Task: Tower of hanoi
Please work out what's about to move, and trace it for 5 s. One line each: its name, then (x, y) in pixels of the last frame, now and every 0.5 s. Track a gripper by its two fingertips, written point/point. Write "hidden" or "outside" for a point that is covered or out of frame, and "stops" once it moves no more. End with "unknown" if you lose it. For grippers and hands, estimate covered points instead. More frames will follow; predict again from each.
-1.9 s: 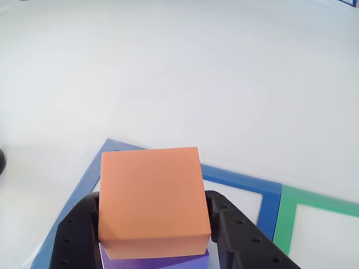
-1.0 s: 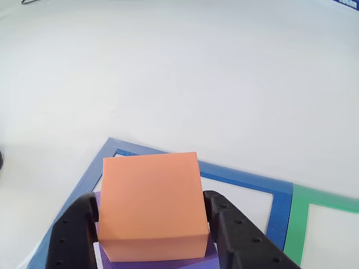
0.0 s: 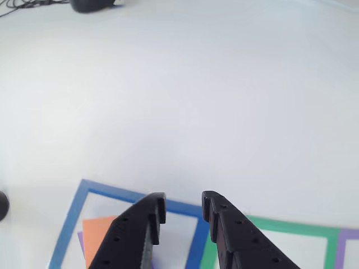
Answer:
orange cube: (109, 244) (73, 141) (31, 169) (5, 186) hidden hidden hidden hidden hidden hidden hidden
blue cube: hidden (300, 149) (233, 126) (176, 117) (145, 144) (139, 192) (150, 203) (167, 207) (175, 208) (175, 202) (175, 202)
green cube: hidden (291, 154) (229, 132) (176, 124) (146, 157) (141, 212) (150, 227) (166, 234) (176, 237) (191, 233) (229, 218)
black robot gripper: (163, 195)/(205, 193) (178, 196)/(205, 193) (178, 196)/(205, 193) (143, 196)/(205, 193) (74, 196)/(205, 193) (64, 198)/(205, 193) (64, 198)/(205, 193) (71, 197)/(205, 193) (109, 194)/(206, 193) (144, 194)/(207, 193) (144, 194)/(207, 193)

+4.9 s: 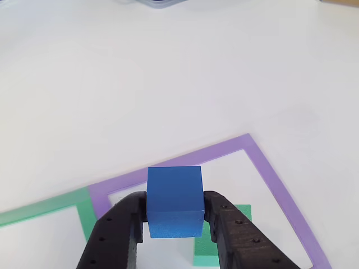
orange cube: hidden hidden (51, 99) (38, 98) (12, 142) hidden hidden hidden hidden (3, 209) (2, 181)
blue cube: (175, 202) (175, 202) (175, 202) (175, 202) (175, 202) (175, 202) (175, 202) (173, 200) (165, 232) (146, 230) (109, 165)
green cube: (223, 235) (254, 150) (283, 98) (310, 105) (342, 149) (356, 174) hidden hidden (353, 217) (315, 197) (238, 125)
black robot gripper: (144, 194)/(207, 193) (144, 194)/(207, 193) (144, 194)/(207, 193) (144, 194)/(207, 193) (144, 194)/(207, 193) (144, 194)/(207, 193) (144, 194)/(207, 193) (130, 194)/(206, 193) (92, 195)/(205, 193) (131, 196)/(205, 193) (175, 196)/(205, 193)

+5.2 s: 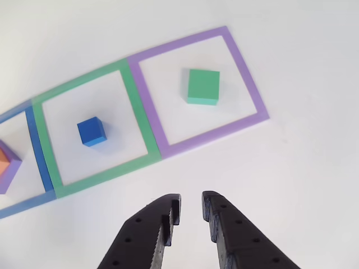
orange cube: (2, 162) hidden hidden hidden hidden hidden hidden hidden hidden (44, 103) (64, 121)
blue cube: (92, 132) (54, 185) (17, 238) hidden hidden hidden hidden hidden (57, 260) (118, 165) (195, 139)
green cube: (203, 87) (178, 126) (152, 165) (138, 192) (131, 210) (135, 209) (144, 207) (158, 213) (163, 216) stops
black robot gripper: (178, 196)/(205, 193) (129, 197)/(205, 193) (79, 198)/(205, 193) (53, 200)/(205, 193) (42, 201)/(205, 193) (49, 200)/(205, 193) (70, 198)/(206, 193) (105, 195)/(207, 193) (119, 193)/(208, 193) stops

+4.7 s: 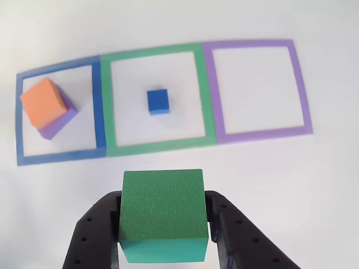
orange cube: (44, 103) (77, 134) (111, 164) (138, 211) (159, 249) (161, 243) (160, 244) (157, 252) hidden (62, 141) hidden
blue cube: (158, 102) (220, 164) (282, 226) hidden hidden hidden hidden hidden hidden (177, 151) (137, 159)
green cube: (163, 216) (163, 216) (163, 216) (163, 216) (163, 216) (163, 216) (163, 223) (154, 248) (116, 230) (55, 134) hidden
black robot gripper: (119, 193)/(208, 193) (119, 193)/(208, 193) (119, 193)/(208, 193) (119, 193)/(208, 193) (119, 193)/(208, 193) (119, 193)/(208, 193) (99, 195)/(207, 193) (87, 195)/(205, 193) (132, 194)/(205, 193) (178, 196)/(205, 193) (127, 197)/(205, 193)

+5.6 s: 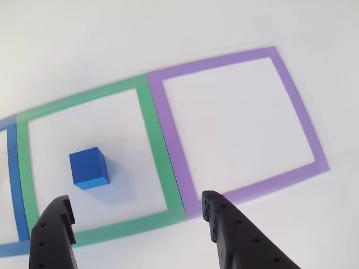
orange cube: hidden hidden hidden hidden hidden hidden hidden hidden (97, 86) (116, 120) (148, 176)
blue cube: (90, 168) (115, 207) (132, 214) (140, 226) (161, 211) (172, 206) (176, 207) stops
green cube: hidden hidden hidden hidden hidden hidden hidden hidden (96, 77) (116, 109) (149, 162)
black robot gripper: (65, 197)/(205, 193) (45, 201)/(205, 193) (45, 201)/(205, 193) (45, 201)/(205, 193) (87, 196)/(205, 193) (118, 194)/(206, 193) (142, 194)/(208, 193) stops

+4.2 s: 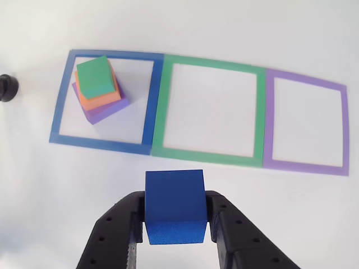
orange cube: (97, 86) (129, 142) (160, 198) (170, 221) (174, 235) (175, 251) (165, 257) (160, 263) (123, 173) (93, 127) (70, 119)
blue cube: (176, 207) (176, 207) (176, 207) (176, 207) (176, 207) (176, 207) (171, 221) (168, 249) (120, 154) (86, 107) (61, 97)
green cube: (96, 77) (129, 130) (162, 183) (172, 203) (177, 215) (177, 235) (169, 247) (165, 261) (123, 165) (91, 118) (67, 109)
black robot gripper: (142, 194)/(208, 193) (142, 194)/(208, 193) (142, 194)/(208, 193) (142, 194)/(208, 193) (142, 194)/(208, 193) (142, 194)/(208, 193) (88, 196)/(206, 193) (77, 196)/(205, 193) (179, 196)/(205, 193) stops

